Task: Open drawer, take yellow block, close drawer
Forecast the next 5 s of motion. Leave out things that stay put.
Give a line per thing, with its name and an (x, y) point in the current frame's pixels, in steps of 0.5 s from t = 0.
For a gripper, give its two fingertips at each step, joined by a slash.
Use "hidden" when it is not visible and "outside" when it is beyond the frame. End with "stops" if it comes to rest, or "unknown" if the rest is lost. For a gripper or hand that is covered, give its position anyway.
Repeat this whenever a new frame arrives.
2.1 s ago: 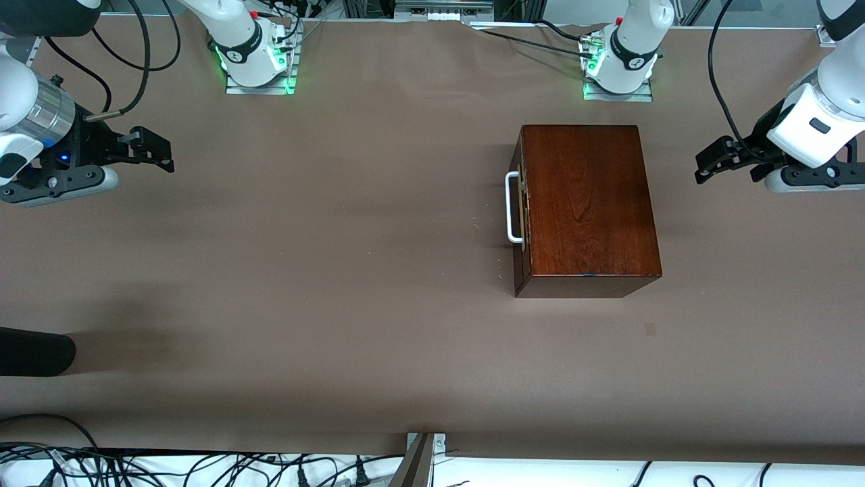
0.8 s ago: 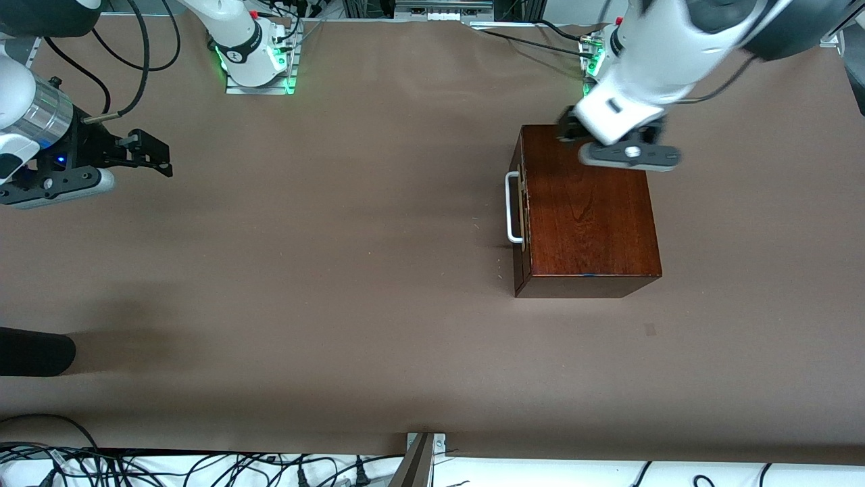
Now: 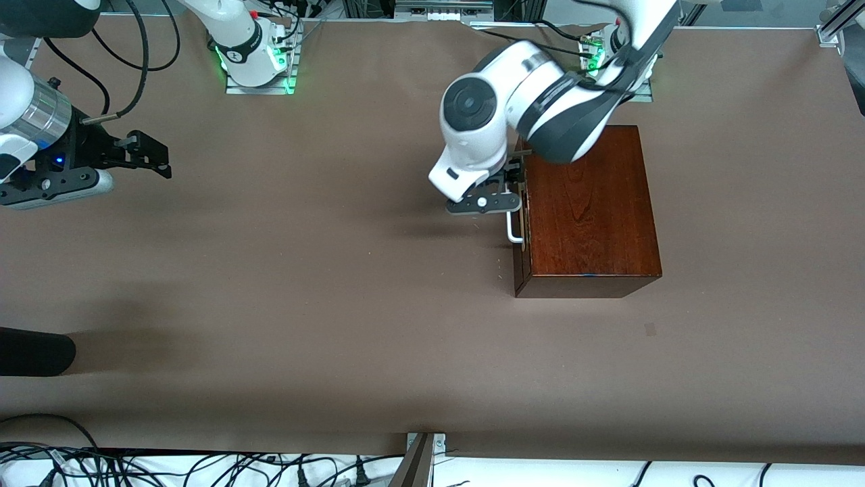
wooden drawer with white handle: (573, 208) (573, 208) (573, 208) (559, 208) (545, 208) (535, 208) (526, 208) stops
yellow block: hidden hidden hidden hidden (514, 187) (506, 187) (497, 187) hidden hidden hidden (495, 187)
robot's left gripper: (464, 186)/(506, 183) (474, 202)/(512, 198) (476, 207)/(513, 203) (475, 212)/(512, 208) (446, 211)/(483, 209) (428, 209)/(466, 208) (419, 208)/(457, 206) (448, 203)/(491, 198) (561, 197)/(614, 195) (685, 187)/(740, 187) (740, 178)/(796, 176)
robot's right gripper: (114, 185)/(167, 175) (114, 186)/(167, 175) (114, 186)/(167, 175) (114, 186)/(167, 175) (114, 186)/(167, 175) (114, 186)/(167, 175) (113, 186)/(166, 175) (112, 188)/(166, 178) (143, 192)/(196, 177) (263, 177)/(307, 150) (415, 174)/(440, 140)

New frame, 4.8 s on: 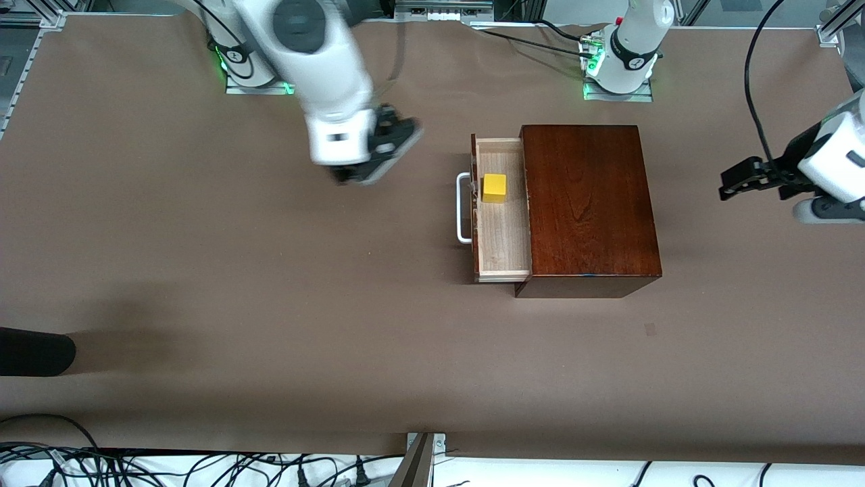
yellow block: (495, 187) (495, 187) (495, 187) (495, 187) (494, 187) (475, 200) (457, 213) (430, 226) (339, 239) (248, 252) (241, 241)
robot's left gripper: (722, 192)/(778, 192) (735, 155)/(792, 154) (725, 154)/(780, 154) (733, 150)/(789, 149) (735, 146)/(792, 145) (735, 145)/(792, 145) (735, 145)/(791, 145) (734, 145)/(791, 144) (725, 143)/(782, 143) (600, 126)/(643, 153) (466, 143)/(484, 182)
robot's right gripper: (354, 180)/(388, 149) (457, 170)/(472, 135) (492, 186)/(495, 153) (498, 195)/(497, 163) (495, 201)/(494, 175) (496, 200)/(495, 181) (491, 199)/(493, 179) (416, 250)/(428, 227) (275, 286)/(298, 266) (212, 265)/(236, 256) (232, 245)/(253, 243)

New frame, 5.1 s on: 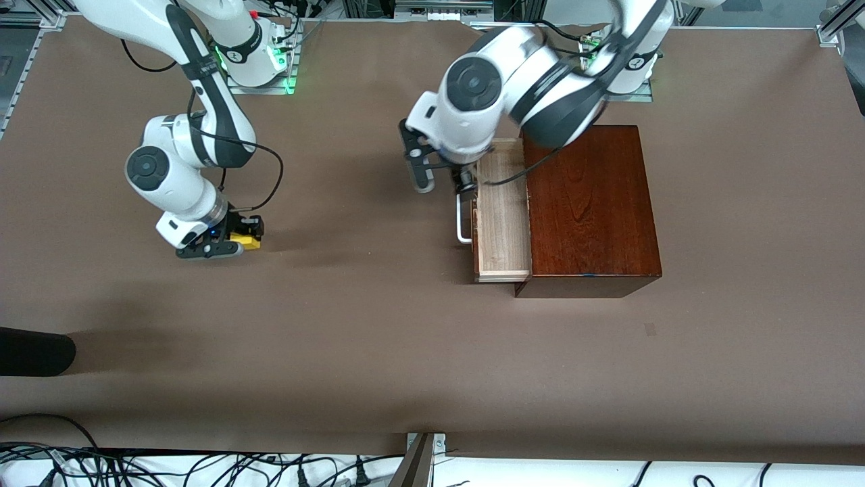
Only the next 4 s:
wooden drawer with white handle: (523, 208) (523, 208) (549, 208) (572, 208) stops
yellow block: (245, 237) (249, 220) stops
robot's left gripper: (448, 152)/(460, 192) (435, 187)/(434, 223) (481, 191)/(482, 227) (502, 191)/(504, 228) (489, 176)/(498, 214) (576, 166)/(618, 199) (713, 174)/(773, 190) (740, 163)/(799, 160) (735, 164)/(791, 160)
robot's right gripper: (235, 240)/(256, 238) (238, 222)/(258, 221) (231, 224)/(261, 223) (205, 232)/(244, 229) (153, 209)/(201, 201) (118, 183)/(170, 174) (116, 180)/(168, 170) (109, 180)/(164, 171) (98, 180)/(155, 171)

